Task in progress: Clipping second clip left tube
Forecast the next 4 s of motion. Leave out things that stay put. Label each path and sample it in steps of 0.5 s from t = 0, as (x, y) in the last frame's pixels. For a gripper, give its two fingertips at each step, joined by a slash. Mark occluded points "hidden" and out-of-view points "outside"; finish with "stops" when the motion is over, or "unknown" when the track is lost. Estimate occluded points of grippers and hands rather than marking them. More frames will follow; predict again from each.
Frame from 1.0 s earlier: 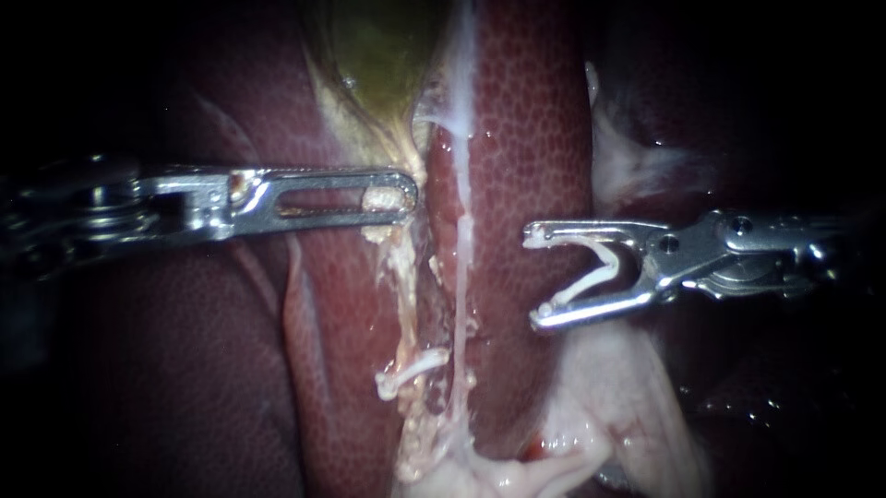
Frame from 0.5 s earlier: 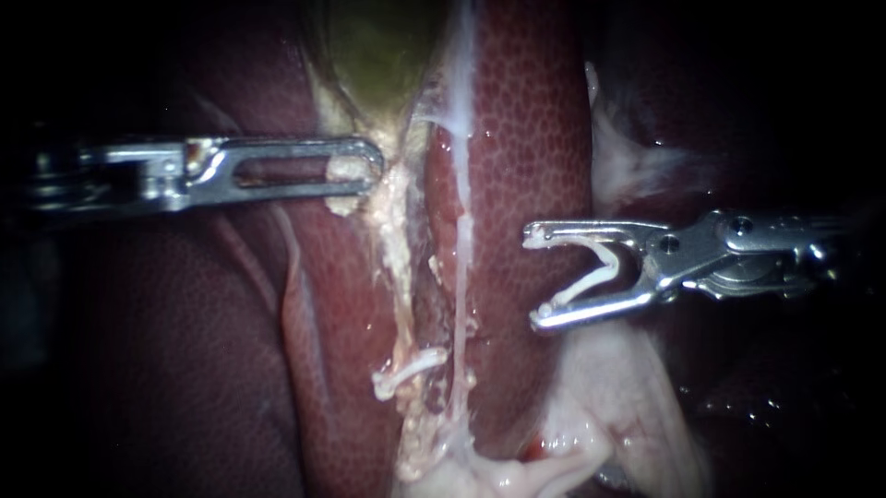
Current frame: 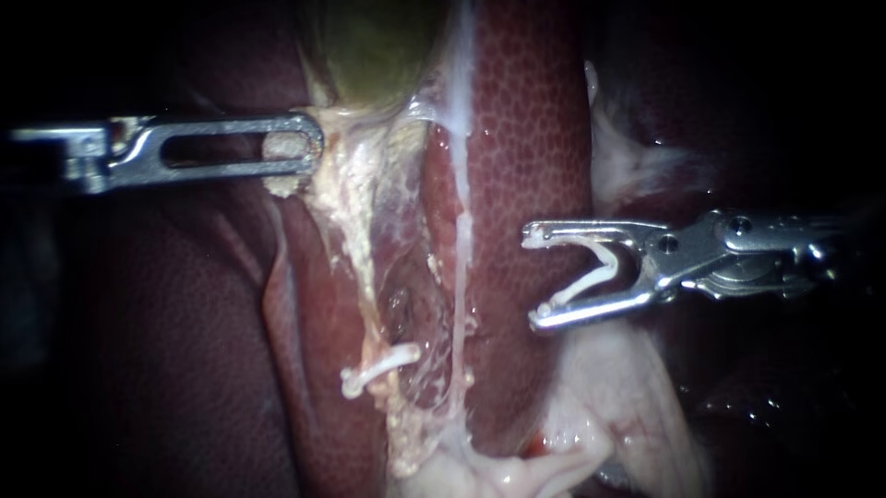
white surgical clip: (576, 273) (572, 273) (492, 305) (427, 332) (395, 351) (377, 368) (365, 377) (359, 377) (356, 376)
right gripper: (523, 228)/(532, 325) (519, 228)/(527, 325) (442, 262)/(447, 358) (385, 292)/(385, 383) (354, 314)/(353, 402) (330, 331)/(336, 419) (314, 348)/(323, 422) (311, 365)/(316, 406) (309, 375)/(312, 396)

